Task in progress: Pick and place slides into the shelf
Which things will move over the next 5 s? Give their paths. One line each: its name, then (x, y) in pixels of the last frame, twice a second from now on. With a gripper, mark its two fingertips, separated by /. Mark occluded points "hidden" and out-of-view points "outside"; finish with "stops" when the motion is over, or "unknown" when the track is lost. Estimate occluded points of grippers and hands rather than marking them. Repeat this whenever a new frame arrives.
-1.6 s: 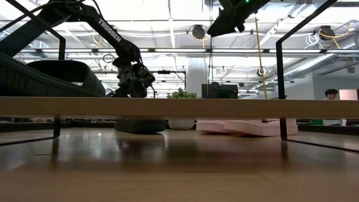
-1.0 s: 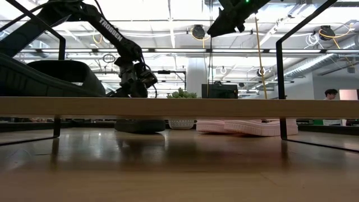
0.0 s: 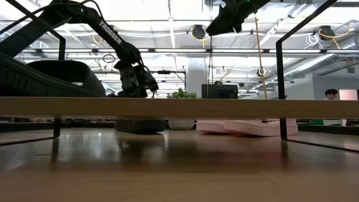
black slide sandal: (139, 115) (139, 115) (140, 115) (140, 115) (140, 116) (141, 116) (141, 116) (141, 116) (145, 117) stops
robot's left gripper: (134, 113)/(140, 110) (130, 114)/(137, 112) (132, 112)/(139, 110) (126, 117)/(133, 114) (127, 115)/(134, 114) (128, 113)/(135, 111) (126, 113)/(133, 110) (121, 115)/(129, 113) (126, 112)/(133, 108) (123, 114)/(130, 111) (124, 115)/(131, 111)

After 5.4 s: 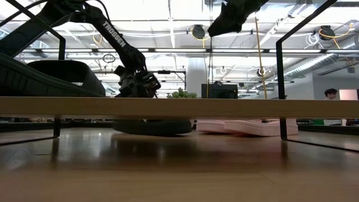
black slide sandal: (151, 117) (158, 118) (164, 118) (171, 118) (178, 119) stops
robot's left gripper: (131, 113)/(138, 109) (136, 110)/(143, 106) (142, 112)/(149, 107) (147, 112)/(152, 108) (149, 115)/(149, 115) (149, 109)/(149, 109) (137, 112)/(137, 112) (133, 94)/(134, 93) (128, 50)/(128, 49) (128, 43)/(129, 42) (128, 45)/(129, 44)
robot's right gripper: (208, 32)/(210, 36) (209, 33)/(211, 37) (209, 33)/(211, 37) (209, 33)/(211, 37) (209, 33)/(211, 37) (209, 33)/(211, 37) (209, 33)/(211, 37) (205, 20)/(205, 25) (186, 46)/(183, 49) (192, 82)/(186, 81) (184, 104)/(177, 100)

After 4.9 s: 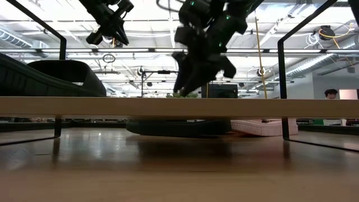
black slide sandal: (178, 119) (177, 114) (175, 108) (168, 86) (167, 49) (174, 46) (173, 42) (171, 39) (168, 36) (167, 35) (164, 35)
robot's left gripper: (128, 45)/(129, 44) (128, 46)/(128, 45) (127, 46)/(128, 46) (127, 46)/(128, 46) (131, 40)/(131, 39) (136, 29)/(137, 25) (129, 54)/(137, 42) (132, 56)/(142, 43) (140, 58)/(149, 45) (146, 48)/(147, 47) (145, 49)/(146, 47)
robot's right gripper: (183, 97)/(176, 93) (178, 116)/(172, 110) (165, 109)/(163, 105) (157, 74)/(157, 74) (166, 39)/(166, 39) (169, 39)/(169, 39) (169, 35)/(169, 35) (169, 30)/(169, 30) (167, 28)/(167, 28) (167, 28)/(167, 28) (167, 26)/(167, 25)

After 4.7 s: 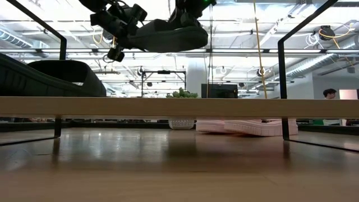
black slide sandal: (168, 35) (162, 35) (157, 35) (137, 29) (109, 18) (96, 14) (103, 19) (109, 28) (107, 50) (104, 66) (99, 71)
robot's left gripper: (146, 48)/(147, 47) (145, 51)/(145, 50) (145, 43)/(145, 42) (118, 45)/(118, 44) (126, 24)/(126, 23) (130, 41)/(130, 39) (145, 38)/(145, 36) (149, 51)/(149, 49) (151, 58)/(151, 56) (149, 69)/(149, 67) (145, 76)/(145, 74)
robot's right gripper: (167, 28)/(167, 27) (167, 24)/(167, 21) (192, 28)/(192, 16) (209, 4)/outside (209, 4)/outside (213, 12)/(220, 6) (216, 16)/(223, 9) stops

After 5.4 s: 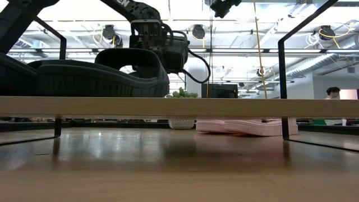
robot's left gripper: (149, 86)/(149, 82) (144, 82)/(144, 80) (149, 88)/(149, 84) (148, 87)/(147, 83) (146, 91)/(146, 85) (147, 95)/(147, 85) (146, 102)/(146, 87) (145, 104)/(146, 85) (144, 110)/(147, 88) (152, 110)/(157, 88) (154, 106)/(161, 84)

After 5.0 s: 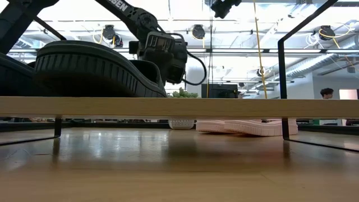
pink slide sandal: (227, 120) (227, 120) (227, 120) (227, 120) (227, 120) (227, 120) (227, 120) (227, 120) (224, 120) (218, 120) (217, 99)
robot's left gripper: (154, 106)/(161, 84) (169, 70)/(174, 53) (141, 42)/(148, 31) (132, 41)/(139, 31) stops
robot's right gripper: (215, 16)/(221, 10) (218, 21)/(223, 14) (228, 37)/(232, 31) (229, 65)/(234, 67) (239, 76)/(243, 85) (241, 95)/(247, 104) (241, 102)/(246, 111) (242, 108)/(248, 116) (235, 108)/(240, 119) (233, 112)/(233, 112) (229, 91)/(229, 91)

